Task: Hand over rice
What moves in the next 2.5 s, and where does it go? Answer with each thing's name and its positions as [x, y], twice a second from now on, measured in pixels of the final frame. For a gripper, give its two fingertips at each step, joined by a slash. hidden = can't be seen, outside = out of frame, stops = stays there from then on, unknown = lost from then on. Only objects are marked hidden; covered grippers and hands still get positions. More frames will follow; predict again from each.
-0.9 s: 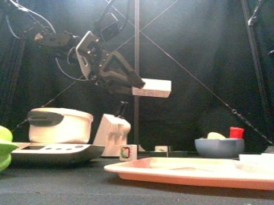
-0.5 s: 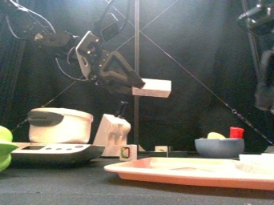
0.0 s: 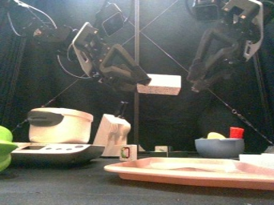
white rice box: [159, 84] [162, 84] [173, 79] [175, 80] [175, 81] [177, 84]
robot's left gripper: [147, 82]/[145, 70] [151, 81]/[148, 68] [160, 76]/[158, 62] [161, 78]/[159, 65] [160, 79]/[159, 66] [154, 80]/[152, 67]
robot's right gripper: [190, 68]/[194, 83] [186, 62]/[183, 76] [177, 72]/[176, 86] [174, 77]/[173, 88] [176, 80]/[175, 90] [176, 79]/[176, 90]

